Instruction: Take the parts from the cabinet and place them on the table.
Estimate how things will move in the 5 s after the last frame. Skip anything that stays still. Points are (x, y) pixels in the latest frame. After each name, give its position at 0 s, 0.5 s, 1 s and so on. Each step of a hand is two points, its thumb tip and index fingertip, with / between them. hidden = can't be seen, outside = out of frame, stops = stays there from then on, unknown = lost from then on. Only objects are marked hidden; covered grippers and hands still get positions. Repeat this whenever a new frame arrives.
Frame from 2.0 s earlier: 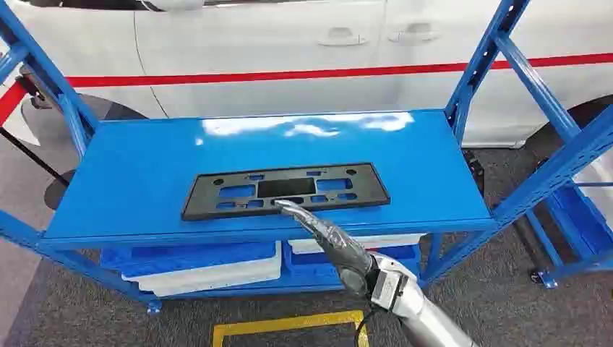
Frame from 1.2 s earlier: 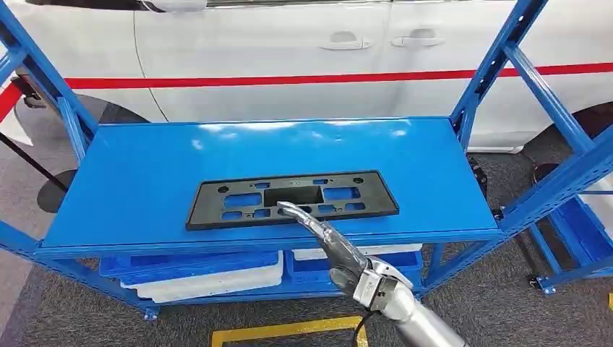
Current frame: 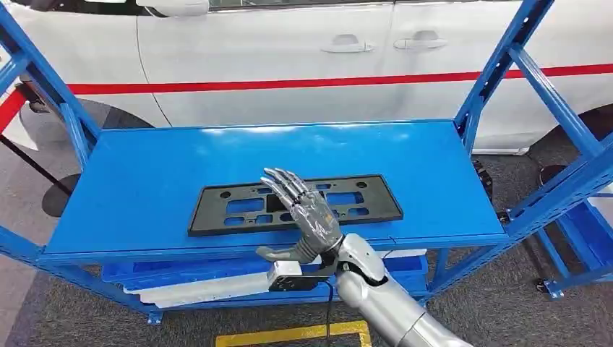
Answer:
black license plate holder: (295, 204) (288, 205) (299, 203) (288, 205) (295, 207) (289, 204) (302, 193) (313, 190) (326, 190) (360, 184) (394, 178)
right robot hand: (258, 251)/(262, 179) (272, 245)/(262, 189) (284, 237)/(265, 192) (277, 232)/(248, 200) (262, 226)/(235, 201) (260, 216)/(245, 197) (277, 206)/(267, 198) (282, 204)/(272, 195) (292, 206)/(283, 198) (332, 208)/(328, 207) (372, 211)/(374, 215)

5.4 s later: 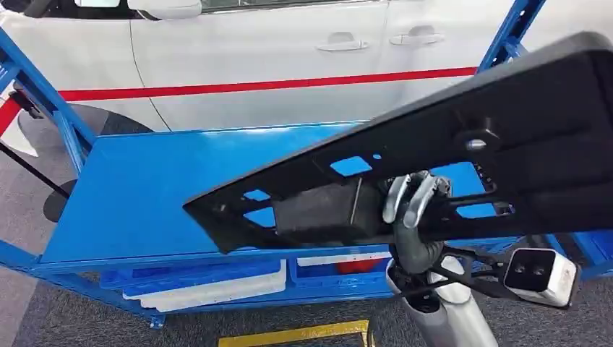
black license plate holder: (421, 173) (412, 189) (395, 187) (396, 183) (400, 188) (402, 176) (399, 202) (407, 217) (417, 239) (405, 232) (387, 248)
right robot hand: (404, 213)/(410, 222) (402, 235)/(405, 246) (386, 230)/(389, 237) (388, 230)/(391, 238) (394, 226)/(397, 234) (395, 213)/(397, 220) (394, 235)/(395, 243) (404, 251)/(406, 259) (411, 270)/(413, 279) (392, 266)/(393, 274) (367, 276)/(365, 283)

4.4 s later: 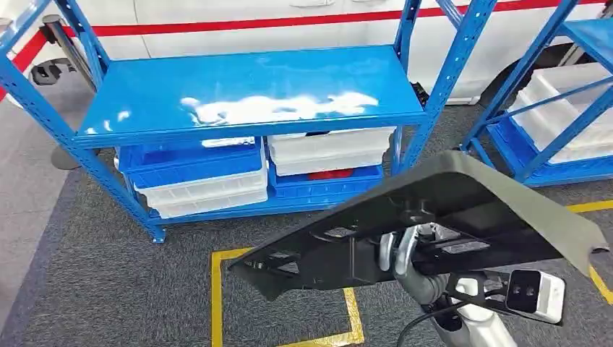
black license plate holder: (410, 230) (383, 242) (402, 274) (413, 296) (396, 278) (379, 260) (367, 236) (373, 195) (378, 188) (373, 189) (367, 191)
right robot hand: (399, 265)/(400, 273) (363, 270)/(361, 277) (384, 297)/(380, 305) (397, 317)/(391, 324) (378, 304)/(373, 312) (359, 292)/(355, 300) (345, 274)/(341, 283) (349, 242)/(345, 250) (352, 241)/(348, 249) (349, 241)/(346, 249) (345, 241)/(341, 248)

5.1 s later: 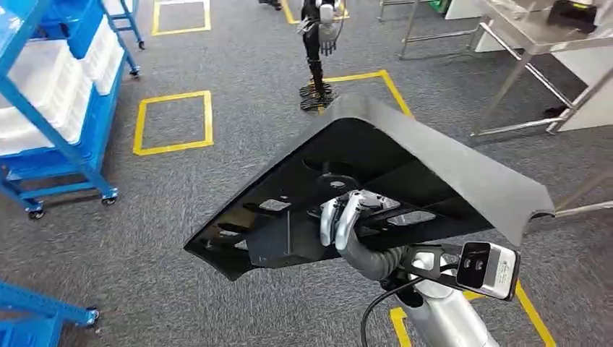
black license plate holder: (366, 192) (360, 197) (354, 203) (351, 213) (362, 245) (375, 265) (396, 206) (383, 155) (375, 155) (373, 153) (378, 153)
right robot hand: (344, 241)/(340, 248) (345, 243)/(341, 250) (346, 245)/(342, 252) (349, 251)/(345, 258) (358, 278)/(354, 285) (371, 295)/(367, 302) (395, 242)/(393, 249) (377, 200)/(375, 208) (365, 204)/(363, 212) (361, 205)/(358, 213) (367, 206)/(364, 214)

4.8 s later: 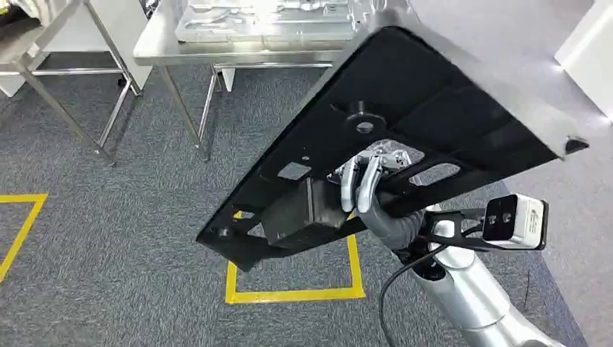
black license plate holder: (377, 149) (380, 159) (383, 163) (385, 162) (387, 161) (394, 168) (401, 177) (409, 186) (419, 190) (426, 191) (431, 197)
right robot hand: (366, 203)/(363, 211) (368, 210)/(365, 218) (369, 213)/(367, 221) (370, 213)/(368, 221) (371, 214)/(369, 221) (380, 220)/(379, 228) (392, 228)/(391, 235) (402, 235)/(403, 243) (412, 240)/(414, 248) (419, 242)/(421, 249) (426, 246)/(429, 253)

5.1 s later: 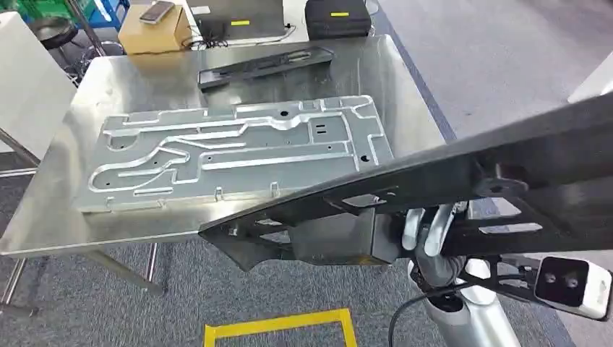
black license plate holder: (433, 199) (436, 96) (340, 34) (351, 97) (359, 149) (356, 153) (353, 158) (352, 161) (356, 159) (361, 156) (357, 132)
right robot hand: (429, 247)/(432, 254) (407, 140)/(401, 142) (353, 59)/(343, 40) (335, 112)/(326, 98) (317, 153)/(310, 141) (303, 154)/(298, 125) (288, 154)/(286, 108) (298, 166)/(303, 106) (401, 222)/(434, 164) (505, 279)/(564, 222) outside

